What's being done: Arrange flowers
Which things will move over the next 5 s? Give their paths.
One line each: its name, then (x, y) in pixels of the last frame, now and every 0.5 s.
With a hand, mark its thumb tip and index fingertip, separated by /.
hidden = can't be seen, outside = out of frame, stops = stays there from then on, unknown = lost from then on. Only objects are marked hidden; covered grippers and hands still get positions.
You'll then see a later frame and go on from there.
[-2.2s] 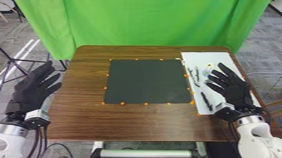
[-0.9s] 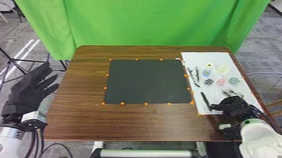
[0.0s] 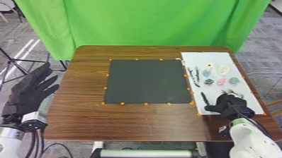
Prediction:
single leafy green stem: (206, 101) (206, 101) (206, 101) (199, 92) (188, 85) (159, 88) (130, 90) (127, 93) (125, 94) stops
left hand: (59, 86)/(57, 76) (59, 86)/(58, 76) (59, 86)/(58, 76) (54, 85)/(53, 75) (49, 84)/(48, 74) (46, 83)/(45, 73) (44, 82)/(42, 72) (47, 87)/(46, 77) (52, 86)/(51, 76) (53, 87)/(52, 77) (50, 89)/(50, 79)
right hand: (205, 108)/(217, 102) (202, 107)/(211, 99) (202, 108)/(205, 100) (196, 96)/(199, 90) (185, 88)/(188, 82) (157, 91)/(159, 85) (129, 95)/(130, 88) (124, 97)/(126, 89) (123, 98)/(125, 90) (122, 98)/(124, 91) (135, 91)/(138, 84)

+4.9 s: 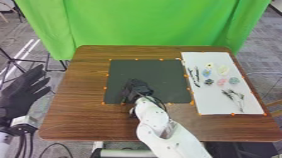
bushy branched green sprig: (234, 99) (234, 99) (234, 99) (234, 99) (234, 99) (236, 96) (204, 76) (175, 73) (161, 81) (147, 89) (141, 92)
left hand: (50, 88)/(49, 78) (51, 90)/(50, 80) (47, 93)/(46, 84) (48, 93)/(48, 83) (48, 93)/(47, 84) (46, 94)/(45, 84) (47, 93)/(46, 83) (48, 93)/(47, 84) (50, 93)/(49, 84) (52, 93)/(51, 84) (52, 94)/(52, 85)
right hand: (123, 95)/(124, 88) (183, 77)/(193, 70) (241, 86)/(258, 83) (234, 103)/(248, 101) (235, 106)/(240, 103) (233, 101)/(237, 98) (204, 82)/(208, 78) (177, 78)/(181, 74) (162, 85)/(166, 81) (146, 91)/(152, 88) (143, 88)/(152, 84)

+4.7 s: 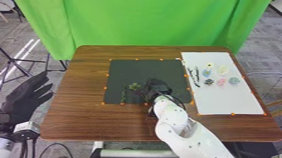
forked dark green stem: (194, 77) (194, 77) (194, 77) (194, 77) (194, 77) (196, 76) (187, 80) (176, 86) (165, 91) stops
blue-grey flower with yellow centre: (209, 82) (209, 82) hidden hidden hidden hidden hidden hidden (200, 84) (200, 84) hidden
right hand: (140, 94)/(146, 91) (145, 84)/(156, 79) (189, 78)/(203, 73) (191, 83)/(203, 78) (192, 82)/(197, 77) (193, 82)/(197, 77) (184, 86)/(188, 82) (173, 92)/(176, 87) (162, 97)/(165, 92) (163, 96)/(168, 89) (178, 84)/(186, 72)

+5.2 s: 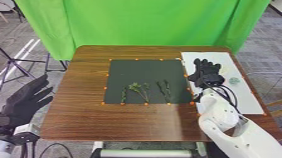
blue-grey flower with yellow centre: hidden (198, 84) (185, 81) hidden hidden hidden hidden (119, 94) stops
left hand: (53, 97)/(52, 87) (52, 97)/(52, 88) (44, 96)/(44, 86) (46, 92)/(46, 82) (51, 88)/(51, 78) (54, 86)/(55, 77) (54, 87)/(54, 78) (51, 90)/(51, 80) (47, 93)/(46, 84) (45, 95)/(44, 86) (45, 95)/(44, 86)
right hand: (188, 78)/(196, 61) (193, 86)/(198, 77) (183, 85)/(186, 77) (154, 87)/(156, 78) (121, 90)/(122, 80) (108, 93)/(108, 83) (111, 96)/(112, 85) (122, 92)/(126, 78) (186, 78)/(194, 64) (217, 80)/(226, 69) (217, 86)/(225, 76)

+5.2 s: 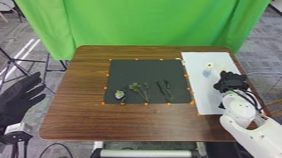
pink flower: hidden hidden (178, 66) hidden hidden hidden hidden (124, 80) stops
left hand: (45, 95)/(44, 86) (44, 96)/(44, 86) (44, 96)/(44, 86) (49, 93)/(49, 84) (55, 90)/(55, 80) (56, 88)/(56, 79) (55, 89)/(56, 79) (52, 91)/(52, 81) (47, 95)/(47, 85) stops
right hand: (214, 86)/(222, 76) (214, 85)/(219, 77) (184, 71)/(187, 64) (153, 74)/(154, 66) (123, 81)/(123, 73) (123, 83)/(124, 75) (123, 82)/(124, 72) (148, 78)/(152, 65) (206, 72)/(215, 57) (226, 85)/(235, 73) (218, 82)/(222, 75)

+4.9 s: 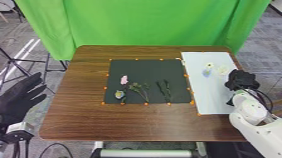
pale teal flower: hidden (195, 72) (149, 68) (134, 73) (134, 76) hidden (135, 78) stops
left hand: (46, 95)/(46, 86) (46, 96)/(46, 86) (49, 96)/(49, 86) (50, 95)/(50, 86) (51, 95)/(51, 85) (52, 94)/(52, 85) (52, 95)/(52, 85) (52, 95)/(52, 86) (51, 96)/(51, 86) (50, 96)/(50, 87) (49, 97)/(49, 88)
right hand: (226, 85)/(231, 77) (195, 76)/(198, 68) (148, 72)/(149, 63) (133, 76)/(133, 67) (132, 80)/(133, 71) (133, 81)/(135, 72) (130, 82)/(133, 72) (132, 82)/(135, 70) (135, 81)/(137, 67) (151, 78)/(155, 65) (181, 74)/(187, 62)

